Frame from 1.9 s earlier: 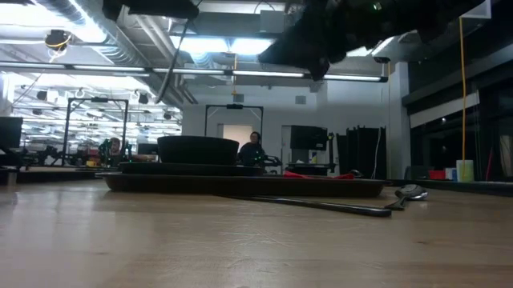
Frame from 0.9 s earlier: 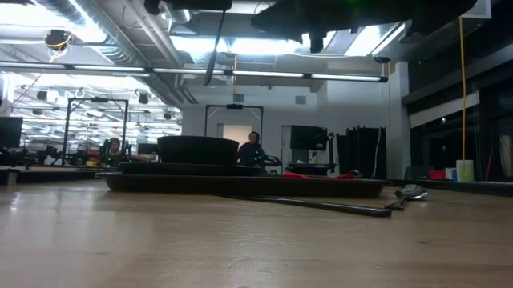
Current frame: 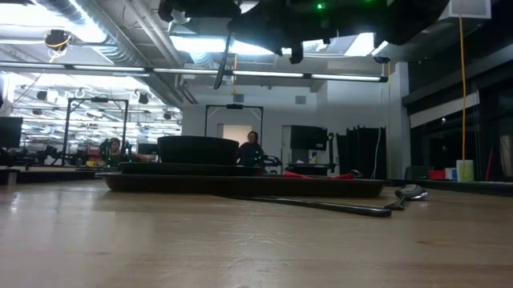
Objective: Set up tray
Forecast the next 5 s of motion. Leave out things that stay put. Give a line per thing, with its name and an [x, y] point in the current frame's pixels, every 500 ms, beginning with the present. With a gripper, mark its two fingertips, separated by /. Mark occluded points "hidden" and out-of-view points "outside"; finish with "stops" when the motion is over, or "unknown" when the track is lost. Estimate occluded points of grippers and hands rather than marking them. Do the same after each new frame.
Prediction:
metal fork: [227, 44] [228, 42] [228, 42] [228, 41] [229, 43] [231, 46] [247, 52] [267, 59] [288, 66] [305, 47] [313, 53]
robot's left gripper: [236, 13]/[236, 13] [235, 12]/[235, 12] [239, 12]/[239, 12] [239, 10]/[240, 10] outside outside [160, 29]/[159, 27] [159, 69]/[159, 69] [166, 64]/[166, 63] [164, 56]/[164, 56] [163, 42]/[163, 42]
robot's right gripper: [227, 27]/[235, 36] [224, 17]/[232, 27] [228, 17]/[231, 20] [230, 18]/[230, 19] [230, 13]/[230, 14] [227, 15]/[227, 16] [252, 14]/[252, 15] [275, 42]/[275, 43] [279, 57]/[279, 57] [297, 35]/[297, 36] [306, 49]/[307, 50]

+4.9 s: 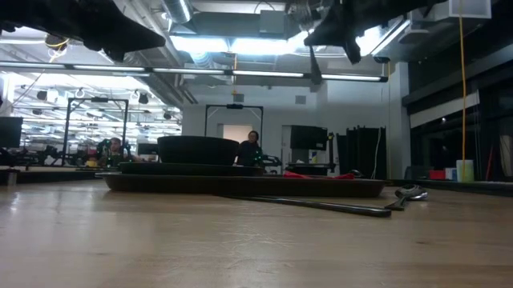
metal fork: [311, 48] [321, 74] [309, 114] [313, 144] [313, 162] [315, 165] [316, 167] [314, 167] [313, 168] [311, 170] [310, 172]
robot's right gripper: [303, 41]/[304, 42] [313, 71]/[313, 71] [301, 112]/[302, 113] [300, 143]/[301, 143] [304, 164]/[305, 165] [307, 165]/[308, 165] [309, 170]/[309, 170] [306, 168]/[307, 169] [299, 170]/[299, 170] [308, 174]/[308, 175] [304, 173]/[304, 173]

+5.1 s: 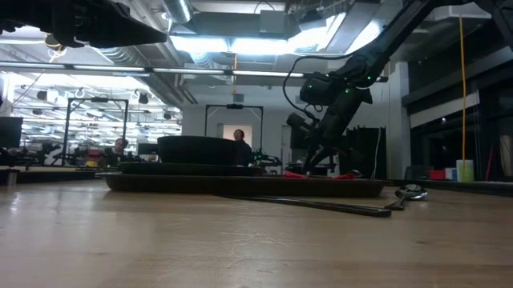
robot's left gripper: [165, 38]/[165, 38] [165, 38]/[164, 38] [165, 38]/[165, 38] [165, 38]/[165, 38] [165, 38]/[164, 38] [165, 38]/[164, 38] [165, 38]/[164, 38] [164, 38]/[164, 38] [165, 38]/[164, 38] [163, 44]/[163, 44] [161, 51]/[161, 51]
robot's right gripper: [302, 172]/[303, 173] [303, 179]/[305, 180] [296, 181]/[298, 182] [296, 181]/[298, 182] [296, 181]/[299, 183] [296, 181]/[299, 183] [297, 177]/[300, 179] [302, 175]/[305, 177] [310, 112]/[312, 114] [320, 90]/[320, 92] [345, 100]/[345, 100]

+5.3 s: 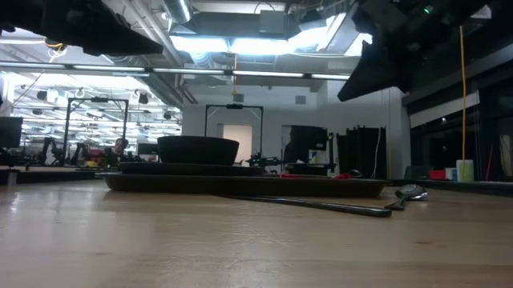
metal spoon: [407, 197] [407, 197] [407, 197] [407, 197] [407, 197] [405, 196] [400, 196] [396, 195] stops
robot's right gripper: [339, 98]/[339, 98] [330, 85]/[330, 85] [352, 79]/[353, 80] [380, 91]/[386, 92] [395, 124]/[414, 122] [400, 176]/[422, 175] [405, 197]/[426, 198] [393, 195]/[413, 196] [390, 190]/[410, 192] [382, 189]/[401, 191] [390, 202]/[409, 204]

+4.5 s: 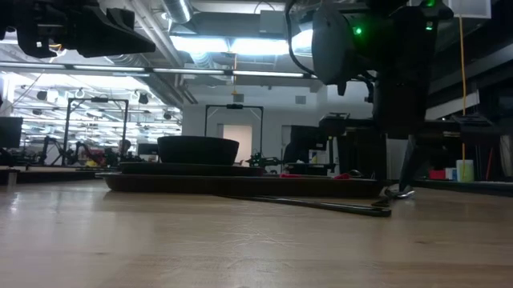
metal spoon: [394, 195] [394, 195] [400, 196] [426, 196] [462, 179] [446, 131] [419, 96] [384, 74] [335, 66] [288, 66] [282, 101]
robot's right gripper: [382, 189]/[401, 191] [390, 202]/[409, 204] [399, 202]/[410, 202] [437, 207]/[444, 207] [463, 186]/[467, 186] [451, 136]/[453, 136] [403, 92]/[405, 93] [379, 83]/[380, 84] [316, 49]/[317, 50] [279, 65]/[280, 65] [269, 97]/[270, 98]

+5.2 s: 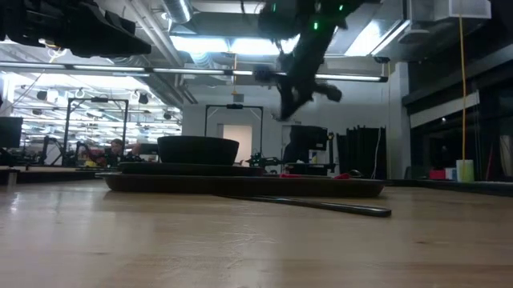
metal spoon: [285, 119] [290, 163] [290, 169] [290, 174] stops
robot's left gripper: [149, 50]/[148, 50] [149, 50]/[148, 50] [149, 50]/[148, 50] [148, 50]/[148, 50] [149, 50]/[148, 50] [149, 50]/[148, 50] [149, 50]/[148, 50] [149, 50]/[148, 49] [147, 48]/[146, 48] [138, 42]/[138, 42] [139, 35]/[139, 35]
robot's right gripper: [280, 119]/[281, 119] [287, 152]/[289, 152] [291, 161]/[292, 161] [288, 173]/[289, 173] [291, 178]/[292, 178] [291, 178]/[293, 178] [289, 178]/[295, 178] [293, 152]/[298, 152] [306, 85]/[307, 85] [330, 72]/[330, 72] [349, 79]/[350, 79]

